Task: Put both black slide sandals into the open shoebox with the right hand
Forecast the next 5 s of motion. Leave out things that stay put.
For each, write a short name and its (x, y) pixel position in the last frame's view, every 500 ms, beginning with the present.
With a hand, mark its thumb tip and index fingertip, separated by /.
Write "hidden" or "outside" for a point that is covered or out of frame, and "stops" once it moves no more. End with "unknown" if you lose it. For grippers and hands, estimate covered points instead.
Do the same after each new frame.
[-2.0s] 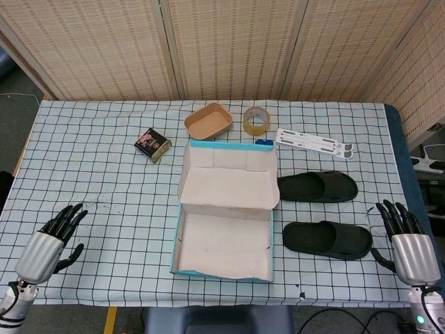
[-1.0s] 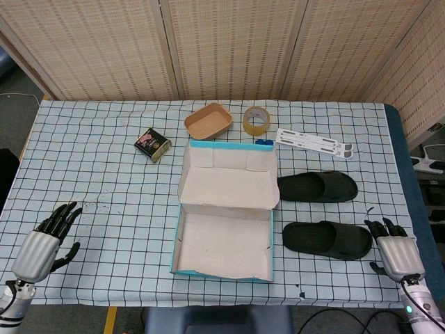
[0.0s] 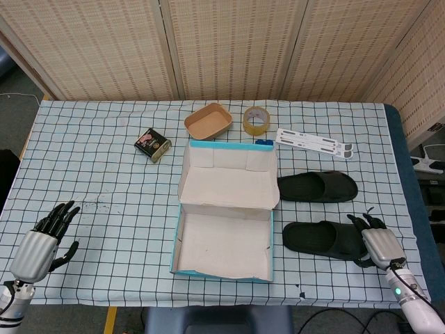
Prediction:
black slide sandal: (327, 240) (327, 240) (327, 240) (328, 240) (329, 239) (329, 234) (334, 223) (301, 215) (240, 212) (211, 237) (216, 252)
right robot hand: (354, 261)/(348, 215) (353, 264)/(344, 219) (350, 264)/(341, 220) (351, 263)/(343, 220) (353, 261)/(346, 223) (354, 256)/(350, 219) (357, 246)/(362, 210) (329, 235)/(325, 198) (268, 229)/(260, 192) (240, 251)/(226, 214) (247, 264)/(232, 226)

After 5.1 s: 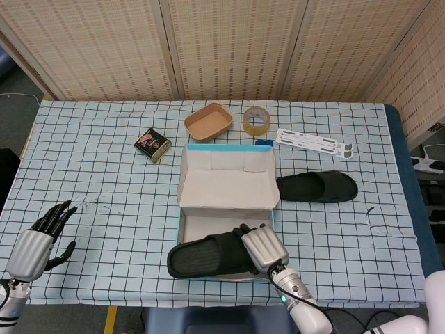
black slide sandal: (217, 255) (226, 254) (237, 253) (240, 254) (237, 256) stops
black slide sandal: (317, 187) (317, 187) (317, 187) (317, 187) (317, 187) (317, 187) (317, 187) (317, 187) (317, 187) (317, 188) (334, 178)
open turquoise shoebox: (227, 213) (230, 214) (237, 214) (239, 216) (236, 220) stops
right robot hand: (249, 266)/(234, 229) (258, 266)/(243, 229) (268, 265)/(254, 229) (273, 258)/(255, 221) (273, 249)/(251, 210) (306, 226)/(299, 181) (330, 212)/(328, 168) (330, 207)/(328, 167) (326, 206)/(322, 170) (327, 204)/(325, 173) (340, 196)/(339, 165)

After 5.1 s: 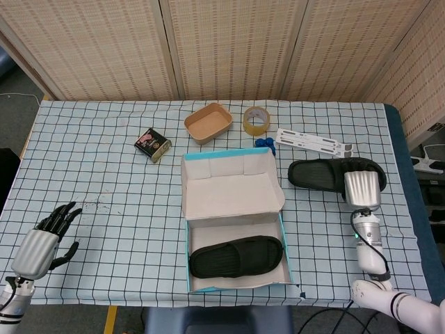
black slide sandal: (236, 257) (236, 257) (236, 257) (236, 257) (236, 257) (238, 260) (240, 265) (239, 269) (237, 271) (235, 273) (235, 274)
black slide sandal: (338, 175) (319, 176) (272, 193) (241, 207) (233, 218) (234, 227) (237, 230) (236, 234) (233, 236) (231, 240) (231, 243)
right robot hand: (343, 194)/(342, 163) (320, 197)/(321, 169) (283, 213)/(277, 184) (258, 224)/(248, 195) (251, 234)/(239, 204) (252, 243)/(240, 213) (253, 246)/(242, 216) (252, 249)/(242, 219) (250, 251)/(239, 222) (247, 256)/(237, 227) (248, 260)/(239, 232)

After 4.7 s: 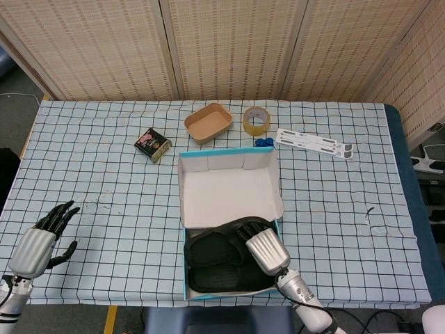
black slide sandal: (234, 274) (235, 274) (233, 276) (227, 276) (232, 278) (234, 278) (237, 283) (249, 291) (257, 287) stops
black slide sandal: (230, 243) (232, 243) (229, 246) (218, 246) (222, 250) (224, 252) (228, 256) (237, 264) (245, 260) stops
open turquoise shoebox: (232, 224) (234, 223) (229, 225) (220, 232) (222, 233) (222, 234) (224, 237) (230, 244) (237, 242) stops
right robot hand: (247, 259)/(237, 230) (249, 260)/(241, 232) (248, 260)/(239, 232) (241, 255)/(228, 227) (246, 252)/(231, 221) (241, 251)/(223, 221) (229, 260)/(213, 238) (229, 266)/(214, 246) (235, 253)/(223, 234) (258, 236)/(249, 218) (323, 228)/(318, 206)

